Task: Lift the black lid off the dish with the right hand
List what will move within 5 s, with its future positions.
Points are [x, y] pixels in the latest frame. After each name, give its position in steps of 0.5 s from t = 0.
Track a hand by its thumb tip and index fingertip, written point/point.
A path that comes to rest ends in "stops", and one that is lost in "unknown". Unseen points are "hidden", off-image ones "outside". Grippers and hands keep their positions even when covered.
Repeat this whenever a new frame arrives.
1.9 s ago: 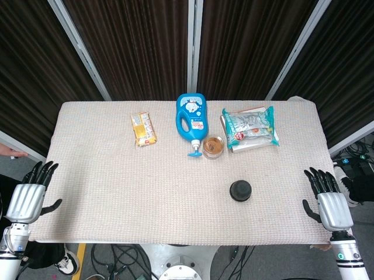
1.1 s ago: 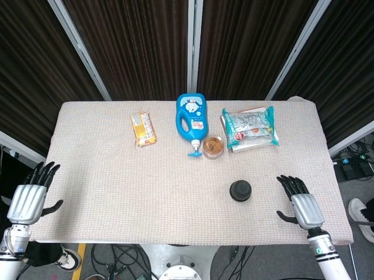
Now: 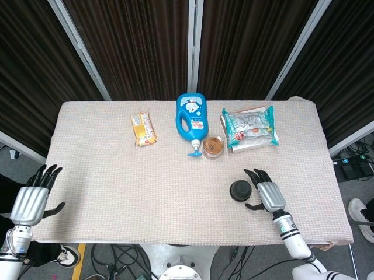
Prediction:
black cup-shaped lid: [241, 190] [241, 190] [240, 190] [240, 190] [242, 187] [247, 183] [258, 173] [256, 182] [273, 176] [262, 179] [212, 178]
black dish with white dice: [240, 191] [240, 191] [240, 190] [240, 190] [241, 188] [246, 184] [257, 173] [256, 183] [271, 175] [261, 179] [212, 178]
left robot hand: [64, 203]/[62, 168] [65, 204]/[63, 169] [65, 204]/[63, 169] [65, 204]/[63, 169] [66, 206]/[64, 170] [67, 206]/[66, 171] [70, 205]/[69, 170] [70, 205]/[69, 170] [71, 205]/[69, 170] [71, 205]/[70, 170] [68, 204]/[67, 169]
right robot hand: [245, 205]/[244, 170] [241, 202]/[241, 174] [240, 201]/[240, 177] [239, 201]/[240, 178] [240, 199]/[241, 176] [245, 195]/[245, 171] [255, 187]/[258, 158] [255, 195]/[254, 170] [266, 188]/[273, 158] [258, 191]/[260, 165] [213, 191]/[208, 166]

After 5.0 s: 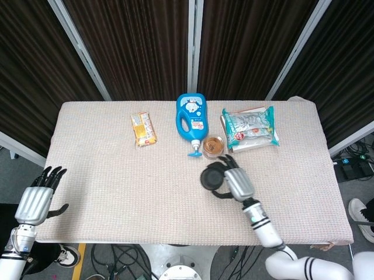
black cup-shaped lid: [212, 178] [260, 169] [252, 166] [236, 167] [237, 168] [248, 170] [222, 182] [240, 184] [255, 184] [250, 188] [250, 191]
black dish with white dice: [212, 178] [259, 170] [251, 167] [236, 167] [237, 169] [247, 171] [222, 182] [240, 185] [254, 185] [250, 189] [250, 191]
left robot hand: [68, 204]/[67, 169] [69, 205]/[68, 170] [70, 207]/[69, 172] [70, 208]/[69, 173] [69, 208]/[69, 174] [70, 209]/[70, 174] [70, 208]/[69, 174] [71, 210]/[71, 175] [71, 211]/[71, 177] [69, 211]/[69, 176] [68, 211]/[68, 176]
right robot hand: [213, 191]/[208, 166] [258, 182]/[259, 156] [250, 179]/[250, 153] [236, 180]/[234, 153] [237, 182]/[235, 155] [247, 183]/[246, 157] [223, 195]/[218, 169] [240, 197]/[236, 172] [254, 197]/[253, 172] [250, 200]/[248, 176] [251, 203]/[251, 179]

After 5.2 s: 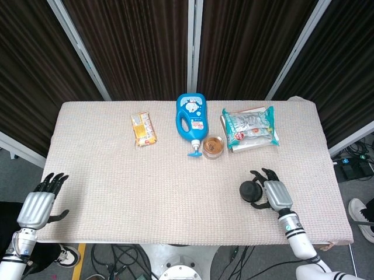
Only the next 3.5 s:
black cup-shaped lid: [251, 191] [254, 192] [255, 191] [259, 188] [277, 182] [283, 186] stops
right robot hand: [251, 204]/[253, 180] [252, 206]/[250, 170] [254, 204]/[255, 178] [257, 199]/[260, 177] [274, 193]/[279, 171] [282, 196]/[288, 169] [285, 199]/[290, 163] [297, 206]/[300, 171]

